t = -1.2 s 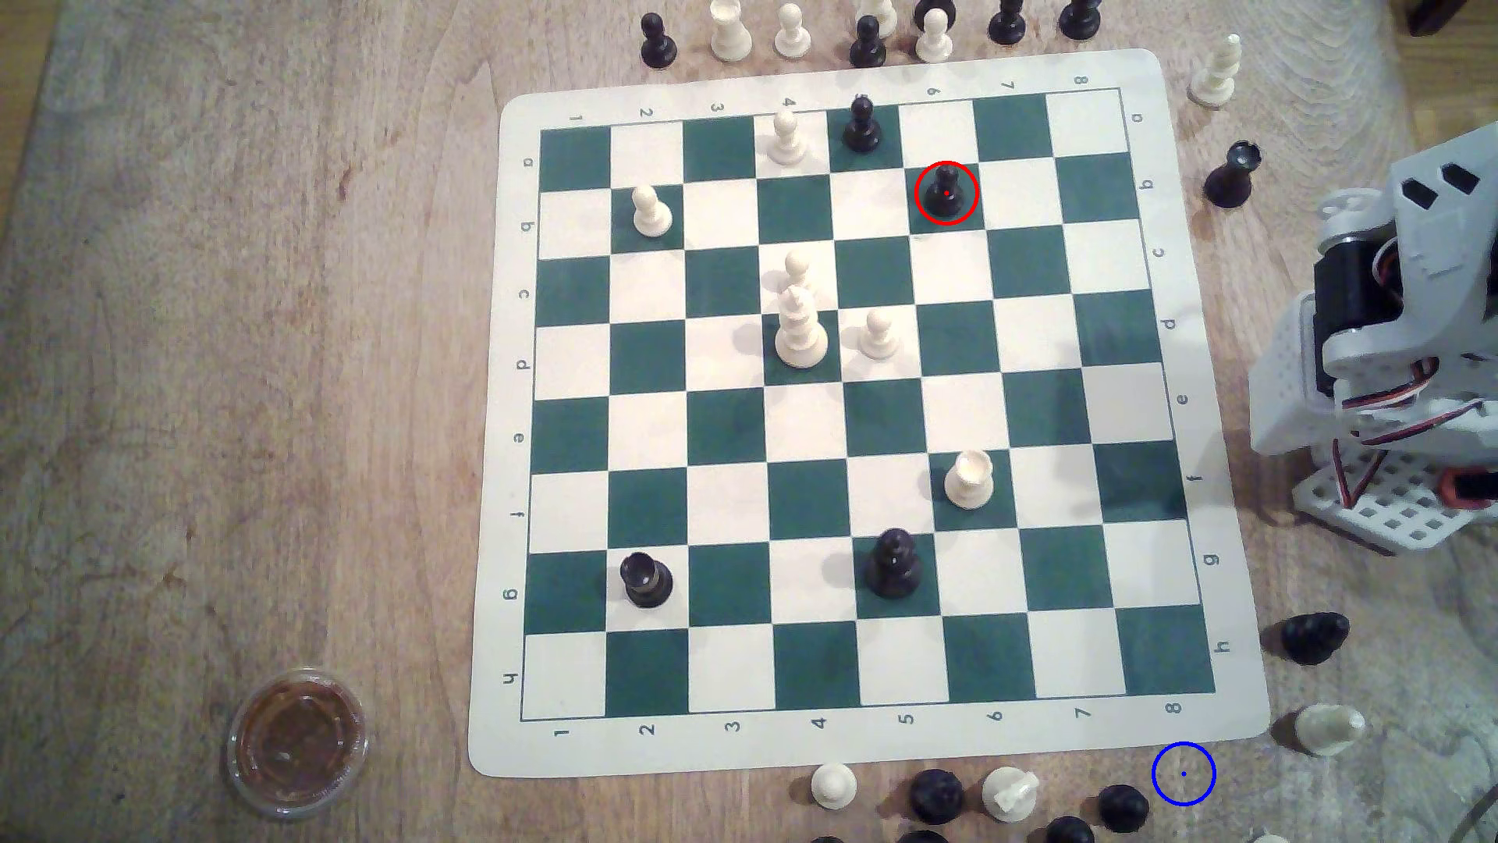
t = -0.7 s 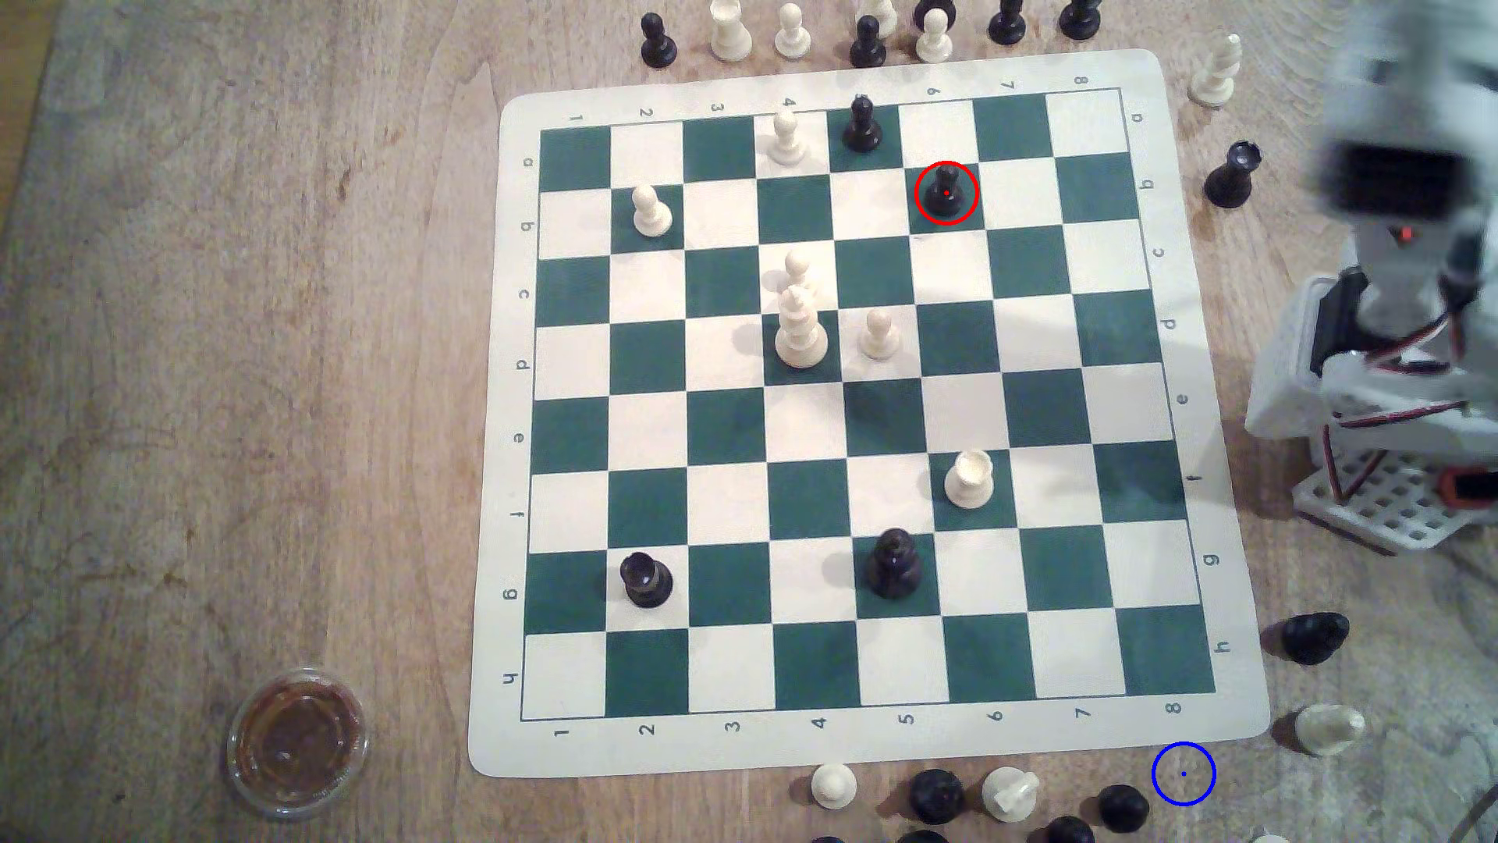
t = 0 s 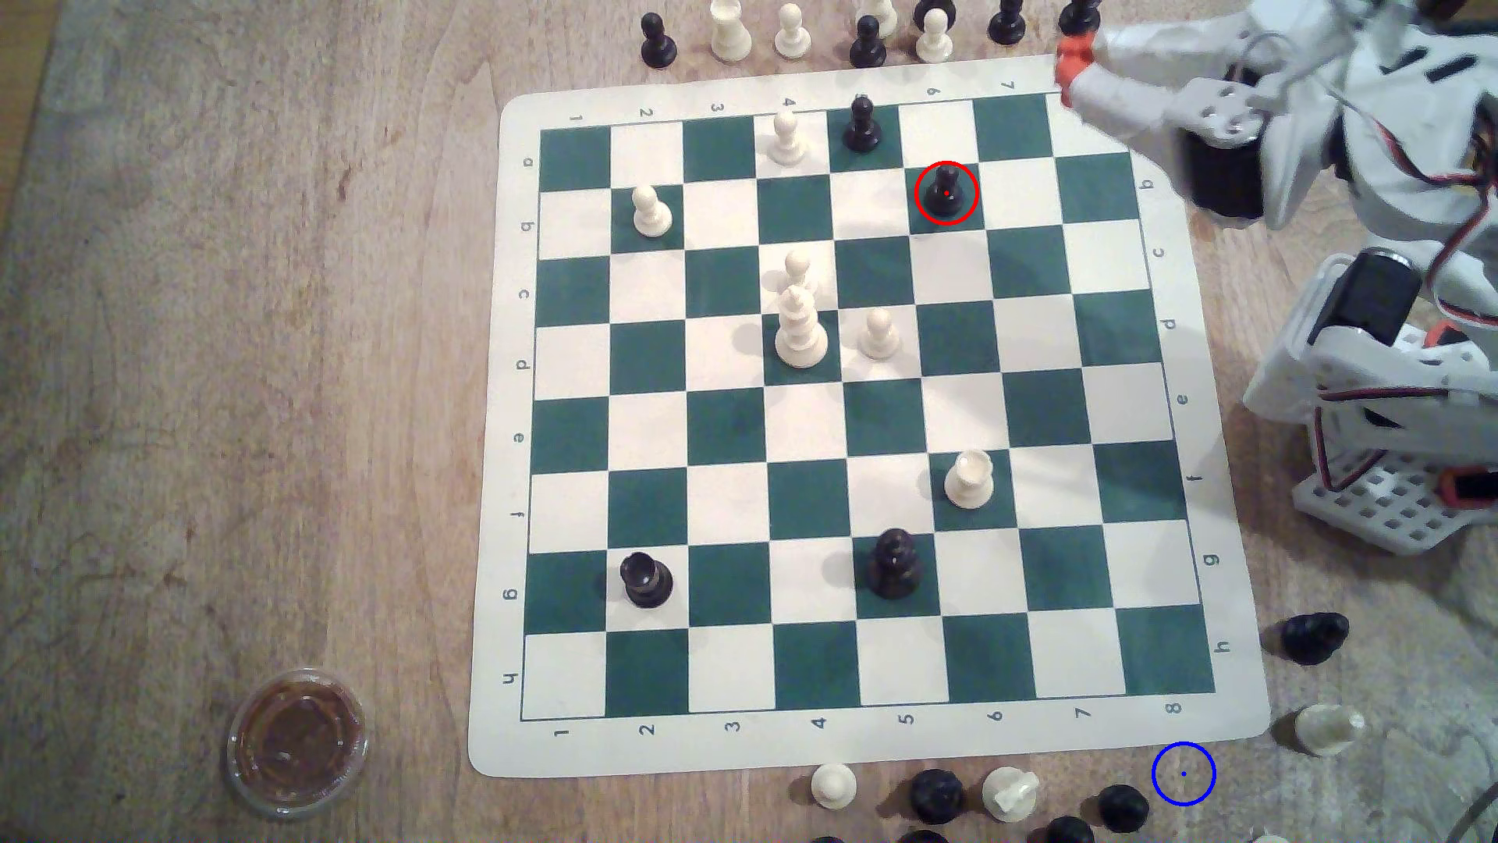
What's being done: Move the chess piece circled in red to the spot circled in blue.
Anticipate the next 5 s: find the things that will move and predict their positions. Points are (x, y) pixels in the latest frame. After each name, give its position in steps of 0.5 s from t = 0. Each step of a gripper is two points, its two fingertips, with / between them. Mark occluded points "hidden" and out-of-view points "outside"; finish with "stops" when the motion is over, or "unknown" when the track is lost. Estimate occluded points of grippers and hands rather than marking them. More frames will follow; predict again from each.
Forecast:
gripper: (1044, 81)/(1044, 81) (1005, 135)/(982, 167) (1004, 138)/(975, 172) (971, 147)/(938, 183) (959, 195)/(930, 230) (932, 175)/(905, 208) (921, 162)/(902, 186) (918, 165)/(904, 185) (928, 167)/(914, 184) (938, 175)/(931, 184) (971, 297)/(969, 310)

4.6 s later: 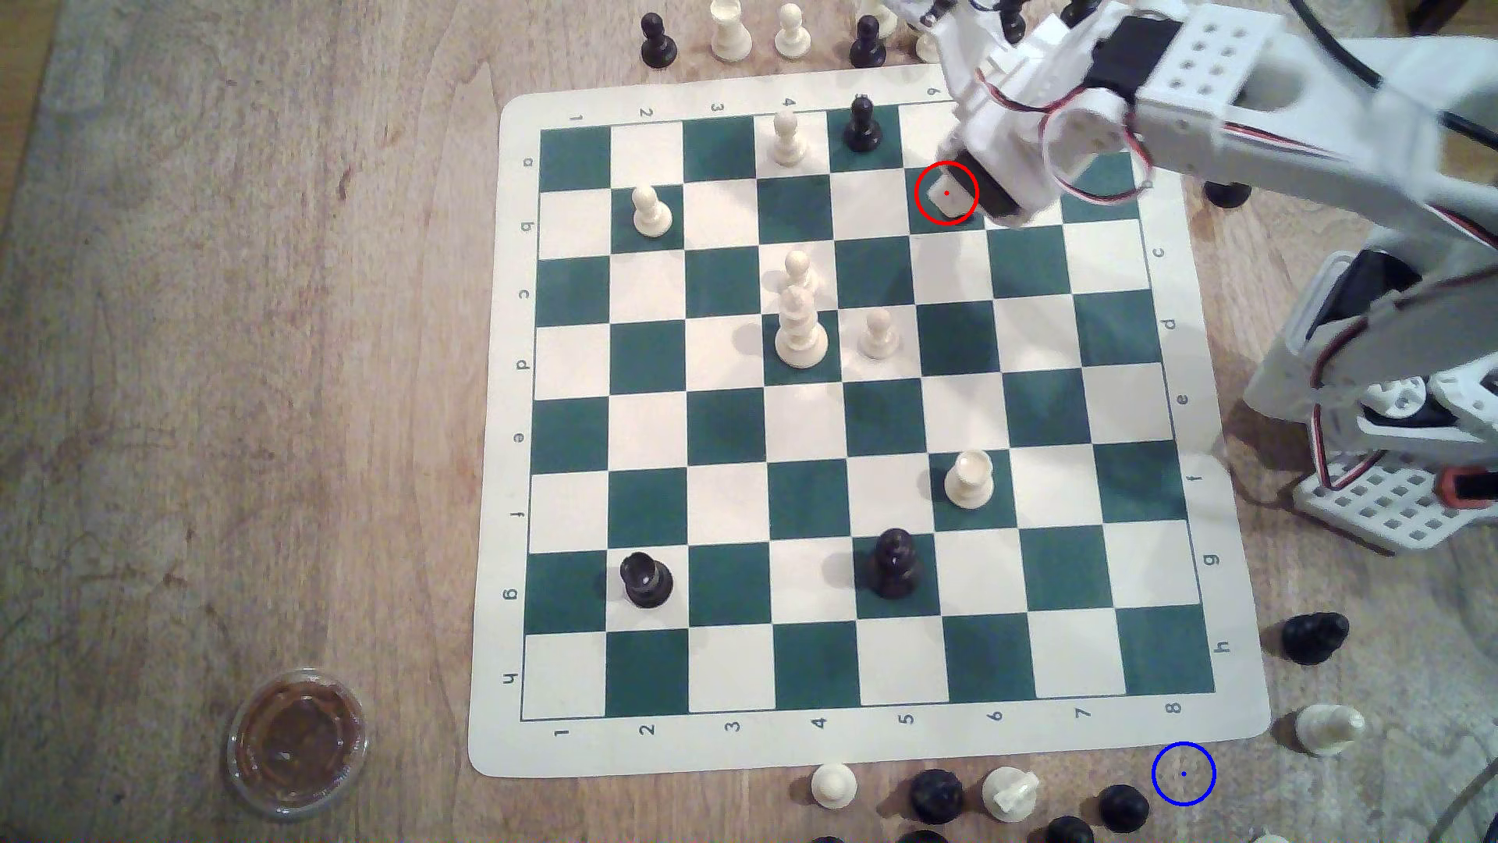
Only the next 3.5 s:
black pawn: hidden hidden (1168, 557) (1222, 700) hidden hidden hidden hidden
gripper: (942, 174)/(936, 185) (985, 345)/(984, 360) (1162, 536)/(1173, 551) (1231, 687)/(1248, 699) (1204, 792)/(1220, 802) (1193, 811)/(1208, 821) (1176, 805)/(1206, 825) (1192, 804)/outside

